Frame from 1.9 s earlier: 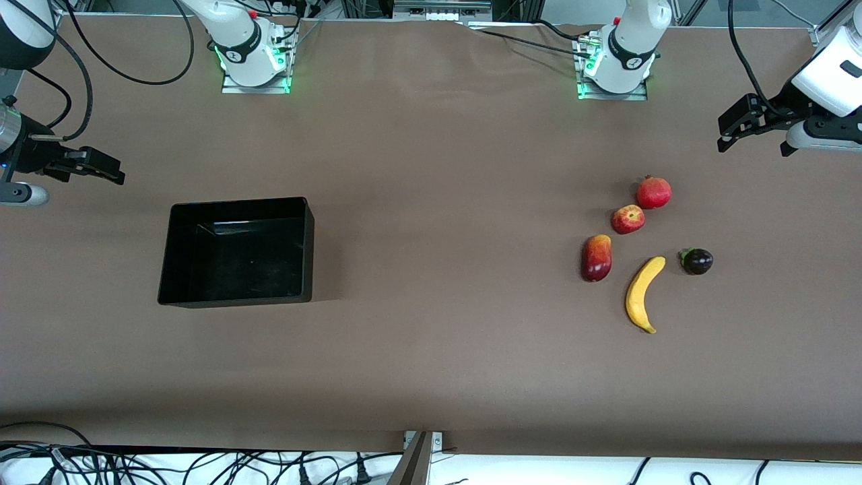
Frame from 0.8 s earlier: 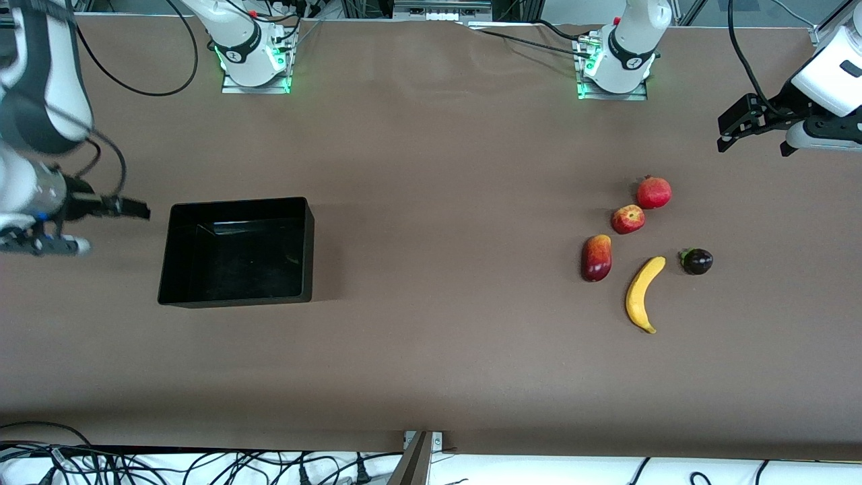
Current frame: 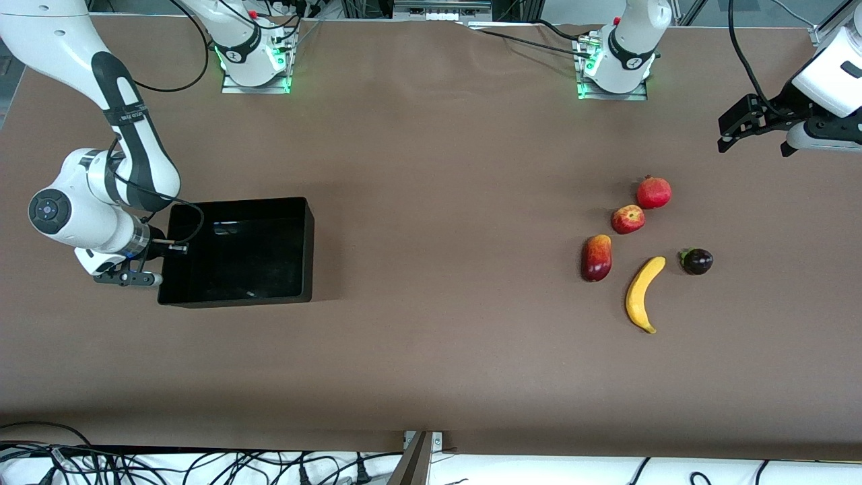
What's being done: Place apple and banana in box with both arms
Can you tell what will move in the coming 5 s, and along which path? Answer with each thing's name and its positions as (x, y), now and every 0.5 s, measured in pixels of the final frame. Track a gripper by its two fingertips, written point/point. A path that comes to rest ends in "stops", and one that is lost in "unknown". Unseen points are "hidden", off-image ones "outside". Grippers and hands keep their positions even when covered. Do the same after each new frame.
black box: (237, 252) (237, 260) (303, 262) (441, 224) (494, 219) (504, 222) stops
robot's left gripper: (722, 148)/(779, 152) (721, 149)/(778, 153) (724, 152)/(780, 155) (728, 154)/(786, 158) (729, 154)/(787, 158) (730, 154)/(787, 158) (734, 154)/(793, 157) (735, 154)/(793, 157) (731, 153)/(788, 156) (723, 156)/(780, 160) (703, 171)/(756, 175)
robot's right gripper: (170, 255)/(193, 256) (179, 256)/(181, 256) (233, 259)/(235, 259) (368, 229)/(370, 229) (433, 219)/(435, 218) (430, 231)/(443, 230) (364, 223)/(406, 221) (220, 228)/(266, 231) (161, 233)/(208, 241) (84, 234)/(135, 247) (67, 202)/(120, 204)

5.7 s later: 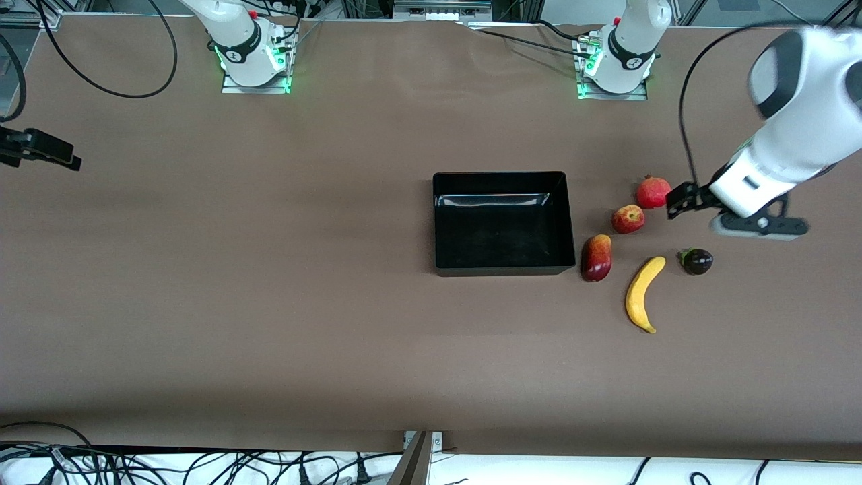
red-yellow apple: (628, 218) (628, 218) (628, 218) (628, 218) (628, 218) (603, 218) (515, 202) hidden hidden hidden (462, 212)
robot's left gripper: (671, 215)/(717, 218) (632, 221)/(670, 224) (616, 222)/(651, 225) (609, 222)/(642, 225) (613, 220)/(637, 223) (599, 220)/(625, 226) (498, 199)/(525, 203) (450, 211)/(474, 212) (451, 216)/(475, 217) (447, 216)/(478, 217) (477, 217)/(515, 217)
robot's right gripper: (21, 162)/(77, 165) (38, 161)/(93, 165) (44, 177)/(98, 182) (46, 177)/(100, 182) (50, 176)/(104, 180) (56, 173)/(110, 176) stops

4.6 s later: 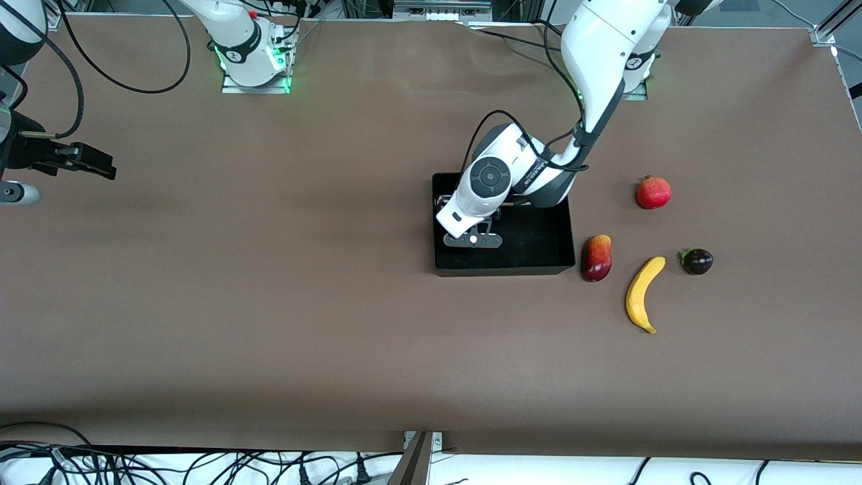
yellow banana: (642, 294) (642, 294) (642, 294) (642, 294) (642, 294) (643, 294) (619, 284) (549, 255) (513, 230) stops
robot's left gripper: (447, 217)/(480, 218) (484, 217)/(523, 217) (573, 229)/(612, 239) (627, 260)/(663, 277) (629, 271)/(661, 292) (634, 276)/(652, 288) (631, 271)/(642, 279) (536, 223)/(545, 234) (516, 206)/(523, 217) (519, 204)/(526, 215) (510, 204)/(519, 219)

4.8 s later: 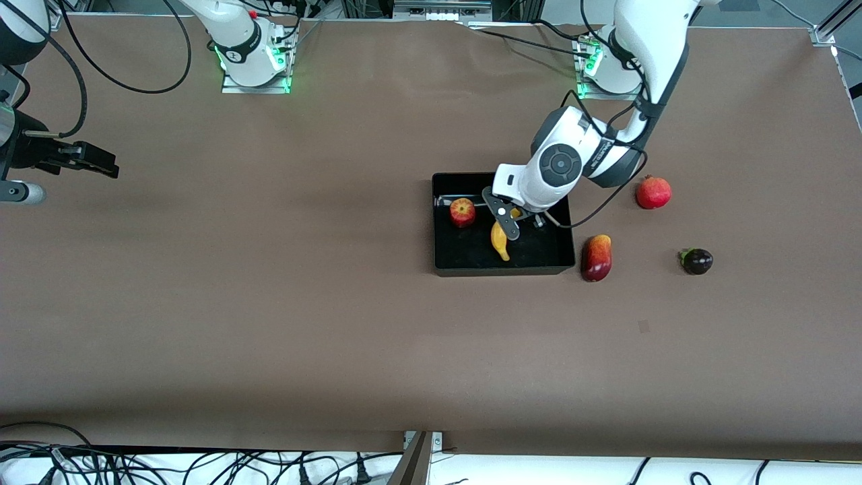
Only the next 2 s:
robot's left gripper: (513, 206)/(520, 216) (511, 205)/(529, 232) (586, 183)/(622, 214) (667, 157)/(718, 170) (700, 156)/(753, 162)

